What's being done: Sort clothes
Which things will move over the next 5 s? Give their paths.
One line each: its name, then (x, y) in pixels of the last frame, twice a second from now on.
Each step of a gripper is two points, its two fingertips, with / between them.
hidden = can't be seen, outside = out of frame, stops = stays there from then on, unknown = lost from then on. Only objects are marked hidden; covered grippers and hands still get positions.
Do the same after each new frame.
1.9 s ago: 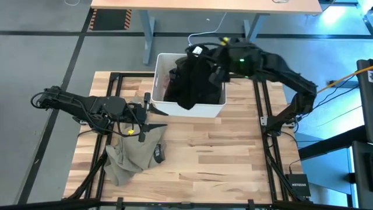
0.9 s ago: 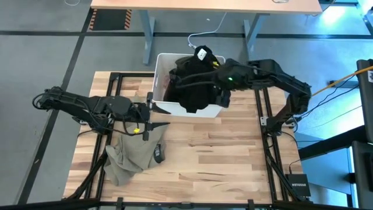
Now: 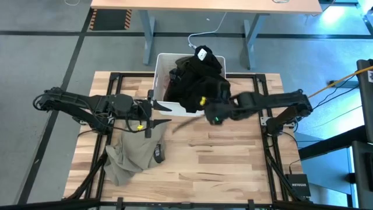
robot's left gripper: (171, 111)/(171, 119) (171, 109)/(170, 118) (170, 104)/(171, 112) (171, 102)/(172, 110) (172, 99)/(173, 108) (172, 97)/(173, 105) (172, 93)/(173, 101) stops
robot's right gripper: (210, 104)/(211, 94) (194, 88)/(197, 81) (207, 93)/(209, 83) (191, 141)/(190, 131) (172, 156)/(171, 147) (160, 153)/(160, 144) (152, 145)/(153, 137) (177, 148)/(178, 140) (194, 150)/(195, 142) (170, 156)/(171, 146) (157, 156)/(157, 143)

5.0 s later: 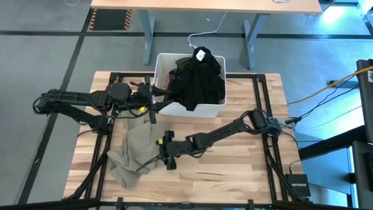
grey-beige garment: (139, 149) (143, 148) (153, 146) (164, 156) (172, 157) (181, 110) (187, 74) (184, 83) stops
robot's left gripper: (172, 93)/(173, 101) (172, 95)/(173, 102) (171, 95)/(173, 103) (172, 95)/(173, 103) (173, 95)/(174, 103) (159, 86)/(160, 94) (154, 81)/(155, 90) (155, 77)/(157, 86) (170, 77)/(171, 85) (177, 80)/(178, 88) (176, 81)/(178, 89)
robot's right gripper: (157, 156)/(157, 143) (169, 147)/(169, 138) (182, 141)/(182, 140) (192, 147)/(192, 147) (193, 139)/(193, 139) (197, 85)/(197, 85) (228, 13)/(228, 13) (205, 49)/(205, 49) (194, 79)/(194, 79) (196, 86)/(197, 84) (196, 72)/(200, 64)

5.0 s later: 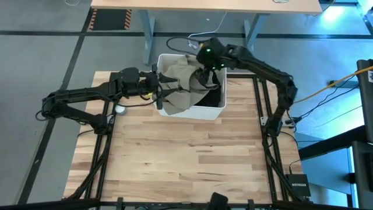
robot's left gripper: (176, 81)/(178, 89) (172, 87)/(173, 94) (162, 93)/(163, 100) (155, 103)/(156, 110) (148, 105)/(149, 111) (149, 108)/(150, 114) (146, 110)/(147, 115) stops
robot's right gripper: (196, 72)/(200, 64) (216, 73)/(220, 65) (228, 93)/(230, 84) (229, 100)/(231, 92) (228, 104)/(230, 97) (225, 116)/(227, 108) (225, 120)/(227, 112) (228, 120)/(229, 112) stops

